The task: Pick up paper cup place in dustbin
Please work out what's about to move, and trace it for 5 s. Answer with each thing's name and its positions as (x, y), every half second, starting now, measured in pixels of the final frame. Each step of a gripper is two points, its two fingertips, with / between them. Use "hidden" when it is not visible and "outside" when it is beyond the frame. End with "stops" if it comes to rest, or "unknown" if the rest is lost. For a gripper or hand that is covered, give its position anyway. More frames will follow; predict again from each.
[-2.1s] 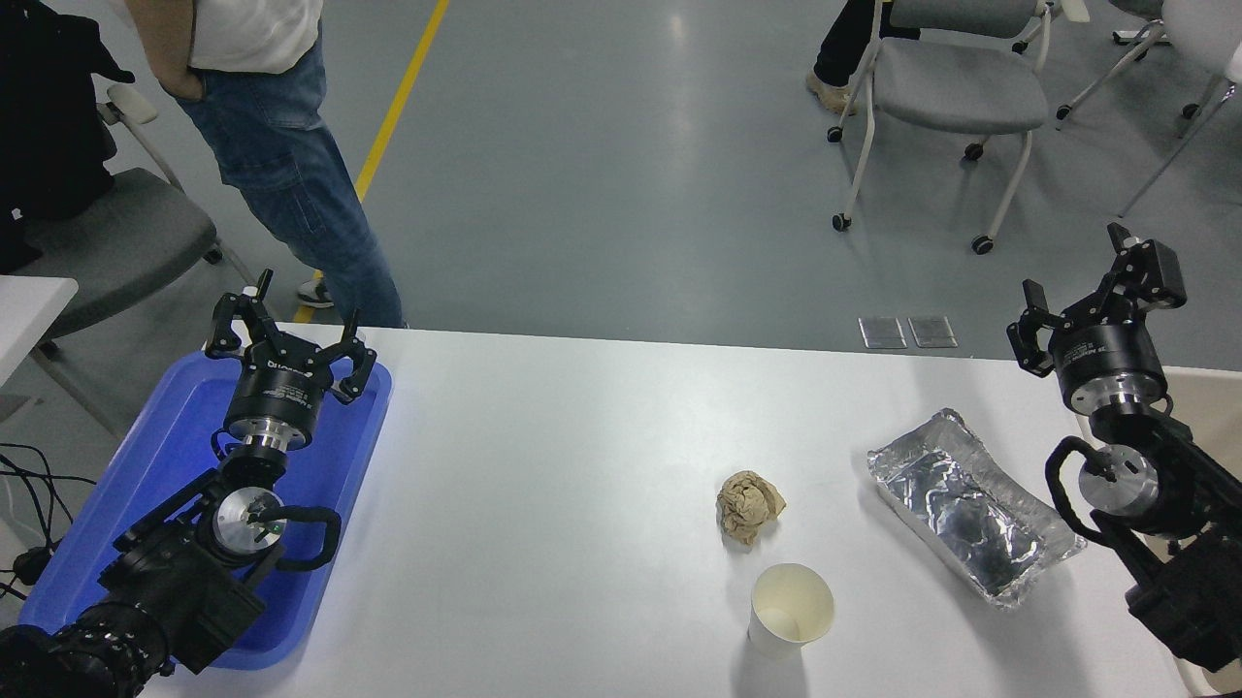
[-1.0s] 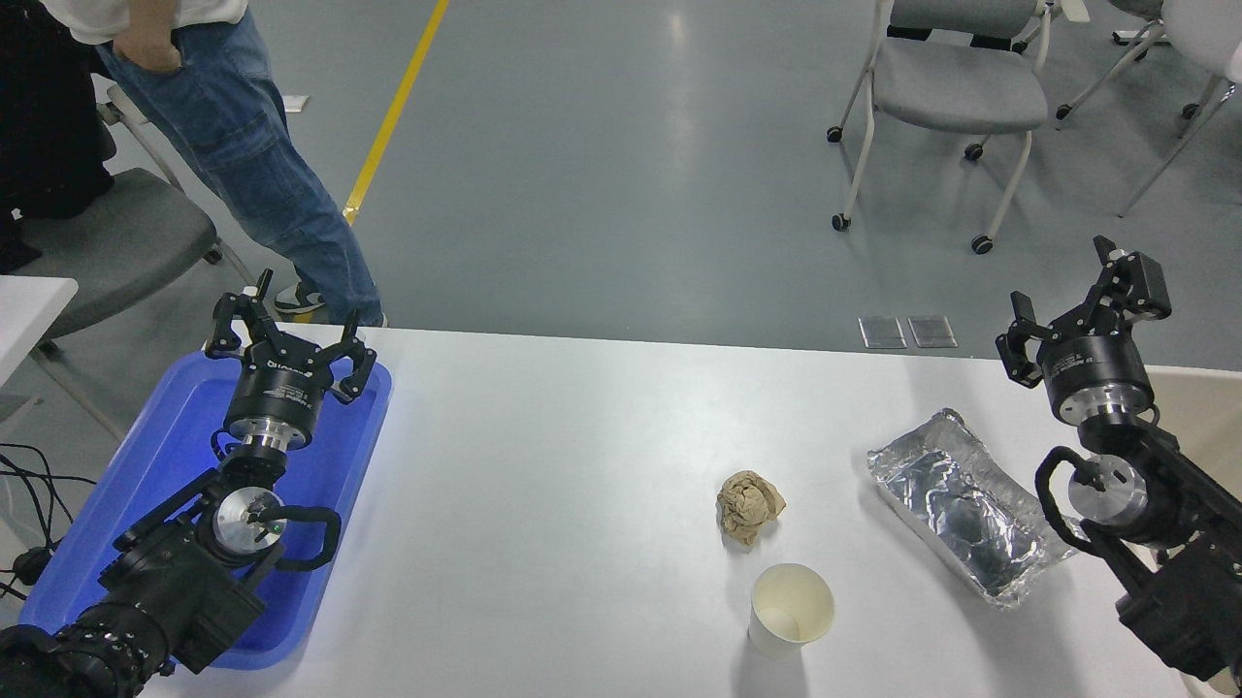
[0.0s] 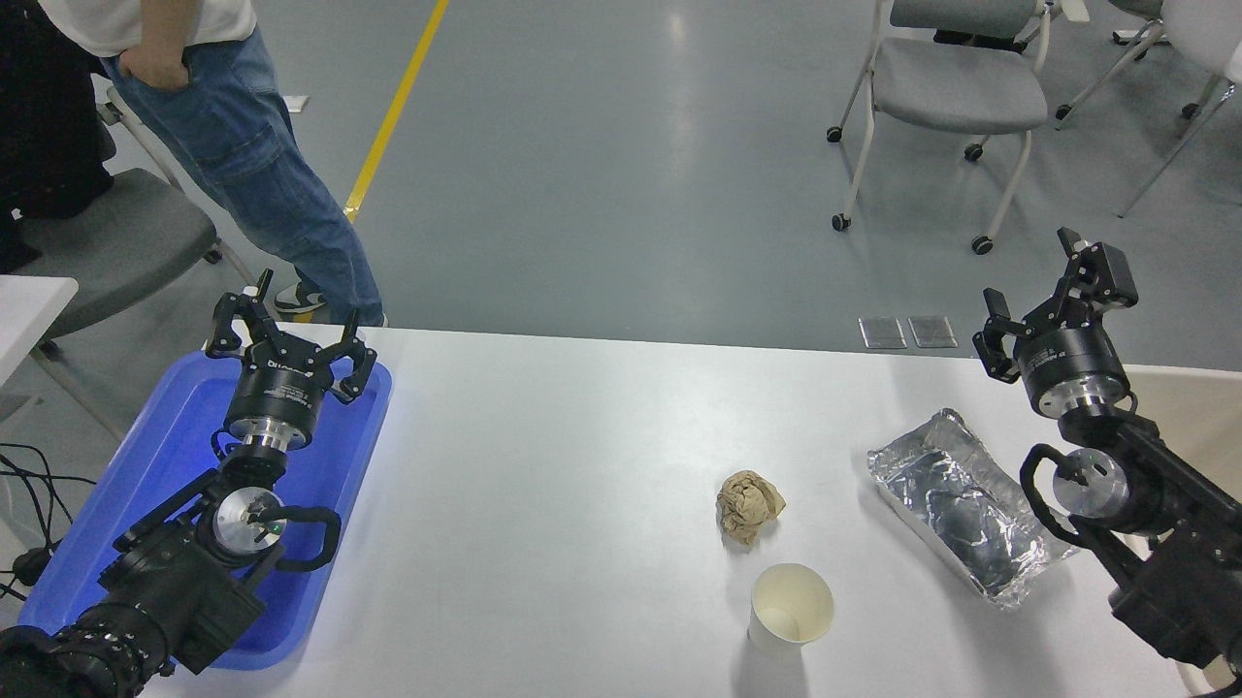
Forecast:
white paper cup: (790, 609) (790, 609) (790, 609) (790, 609) (790, 609) (790, 609) (790, 609) (790, 609) (790, 609) (791, 609) (809, 581)
robot's right gripper: (1055, 234)/(989, 291) (1071, 194)/(1051, 264) (1054, 211)/(1085, 270) (999, 298)/(1075, 328) (920, 377)/(1008, 387) (874, 464)/(964, 461) (820, 540)/(904, 531) (799, 598)/(876, 589) (793, 609)/(868, 609) (829, 611)/(829, 611) (832, 596)/(832, 596)

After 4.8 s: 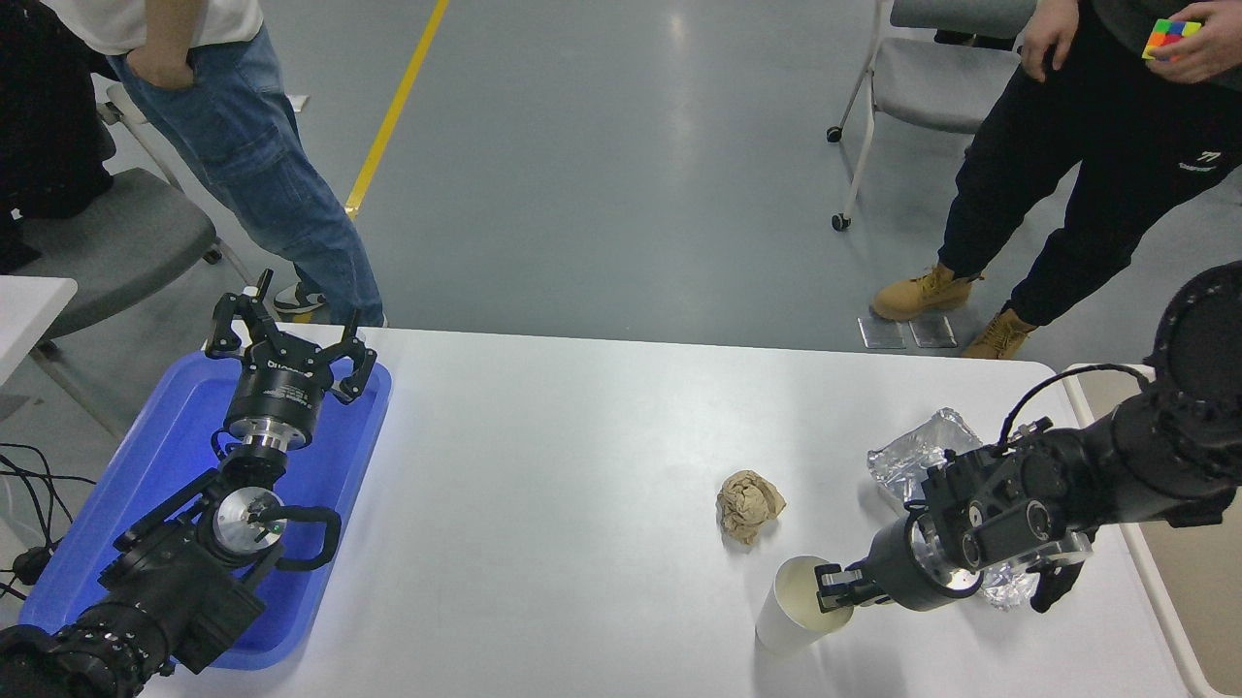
white paper cup: (801, 603) (821, 544) (848, 388) (866, 309) (936, 228) (1135, 194) hidden hidden hidden (1176, 603) hidden
robot's right gripper: (832, 606)/(832, 606) (846, 549)/(846, 549) (877, 409)/(877, 409) (898, 316)/(898, 316) (976, 237)/(976, 237) (1190, 207)/(1190, 207) outside outside outside outside outside

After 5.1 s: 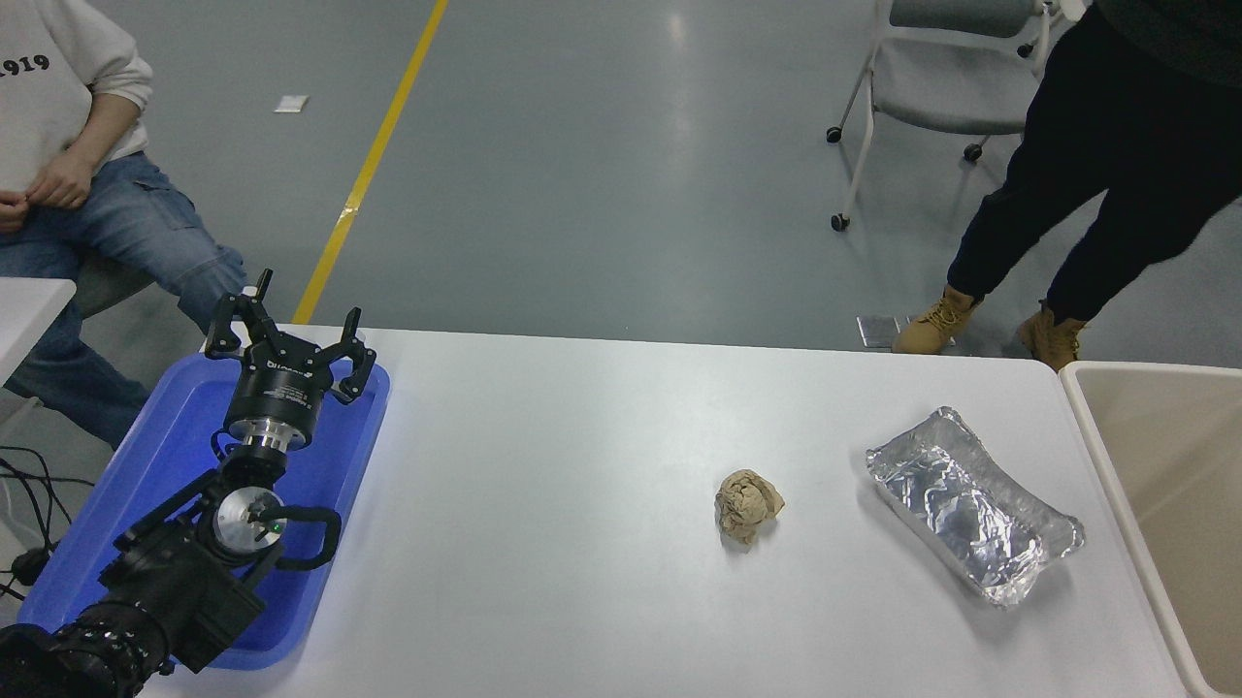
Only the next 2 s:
robot's right gripper: outside outside outside (1084, 1)/(1124, 78) (898, 208)/(973, 242)

